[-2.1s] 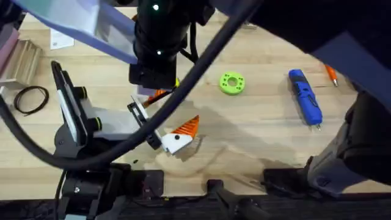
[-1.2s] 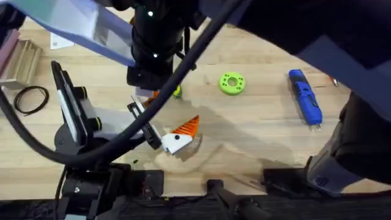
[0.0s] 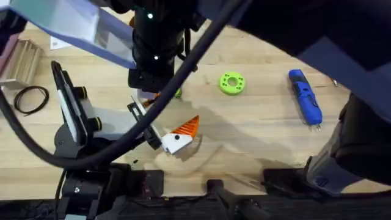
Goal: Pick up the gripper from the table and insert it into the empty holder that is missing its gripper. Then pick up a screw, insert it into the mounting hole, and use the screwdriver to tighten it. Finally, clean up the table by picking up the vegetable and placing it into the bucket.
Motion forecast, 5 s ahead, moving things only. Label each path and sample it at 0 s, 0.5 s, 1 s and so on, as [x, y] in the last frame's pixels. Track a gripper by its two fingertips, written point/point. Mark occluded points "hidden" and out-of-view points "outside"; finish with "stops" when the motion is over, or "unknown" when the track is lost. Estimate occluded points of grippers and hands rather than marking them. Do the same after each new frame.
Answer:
small black screw: hidden hidden hidden hidden [147, 92] [147, 92] [147, 92] [151, 98] [155, 104] stops
left gripper: [177, 87]/[199, 115] [177, 87]/[199, 115] [177, 87]/[199, 115] [177, 87]/[199, 115] [177, 87]/[199, 115] [177, 87]/[199, 115] [177, 87]/[199, 115] [180, 92]/[194, 109] [184, 97]/[189, 103] stops
right gripper: [145, 92]/[149, 91] [145, 92]/[149, 91] [145, 93]/[149, 90] [145, 95]/[150, 89] [149, 85]/[153, 78] [212, 68]/[218, 65] [268, 76]/[275, 75] [280, 75]/[298, 76] [293, 73]/[322, 78] [291, 80]/[324, 81] [290, 86]/[324, 86]

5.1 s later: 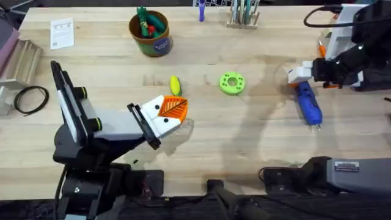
blue electric screwdriver: [306, 98] [306, 98] [304, 97] [296, 87] [293, 27] [272, 3] [223, 10] [184, 22] [160, 38] [150, 46] [142, 49]
right gripper: [291, 87]/[324, 87] [284, 92]/[317, 90] [292, 90]/[312, 89] [286, 77]/[303, 77] outside outside outside outside [149, 20]/[157, 6] [139, 46]/[147, 18] [131, 56]/[140, 24]

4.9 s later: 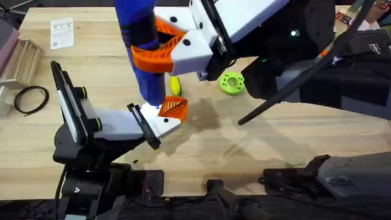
blue electric screwdriver: [143, 49] [140, 52] [140, 52] [139, 52] [138, 49] [129, 37] [147, 34] [204, 45] [262, 57] [285, 63] [283, 67]
small black screw: [157, 107] [157, 107] [157, 107] [157, 107] [157, 107] [157, 107] [157, 107] [157, 107] [157, 107] [154, 103] [150, 96]
left gripper: [186, 99]/[188, 101] [186, 99]/[188, 101] [186, 99]/[188, 101] [186, 99]/[188, 101] [186, 99]/[188, 101] [186, 99]/[188, 101] [186, 99]/[188, 101] [186, 99]/[188, 101] [186, 99]/[188, 101] [183, 95]/[190, 103] [180, 89]/[193, 107]
right gripper: [132, 54]/[141, 23] [129, 61]/[137, 27] [129, 61]/[137, 27] [128, 61]/[136, 28] [126, 58]/[134, 25] [112, 39]/[122, 9] [128, 33]/[138, 8] [188, 47]/[199, 27] [249, 61]/[259, 46] [272, 62]/[288, 50] [271, 54]/[294, 46]

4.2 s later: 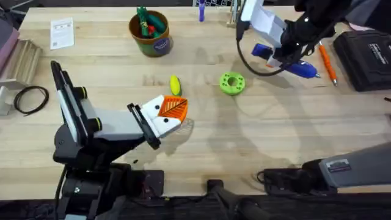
blue electric screwdriver: [285, 61] [284, 65] [283, 69] [282, 71] stops
yellow toy corn: [175, 87] [175, 87] [175, 87] [175, 87] [175, 87] [175, 87] [175, 87] [175, 87] [173, 80] [159, 47] [136, 4]
small black screw: [157, 107] [152, 100] [148, 94] [144, 89] hidden hidden hidden hidden hidden hidden hidden
left gripper: [186, 99]/[188, 101] [182, 93]/[191, 105] [178, 87]/[195, 109] [172, 80]/[196, 107] [154, 69]/[185, 84] [149, 69]/[182, 78] [155, 80]/[186, 82] [163, 89]/[186, 85] [168, 83]/[178, 81] [154, 49]/[164, 47] [130, 4]/[142, 3]
right gripper: [273, 67]/[283, 53] [272, 59]/[290, 49] [270, 50]/[297, 44] [268, 47]/[301, 45] [263, 60]/[297, 66] [260, 67]/[293, 78] [259, 70]/[291, 81] stops

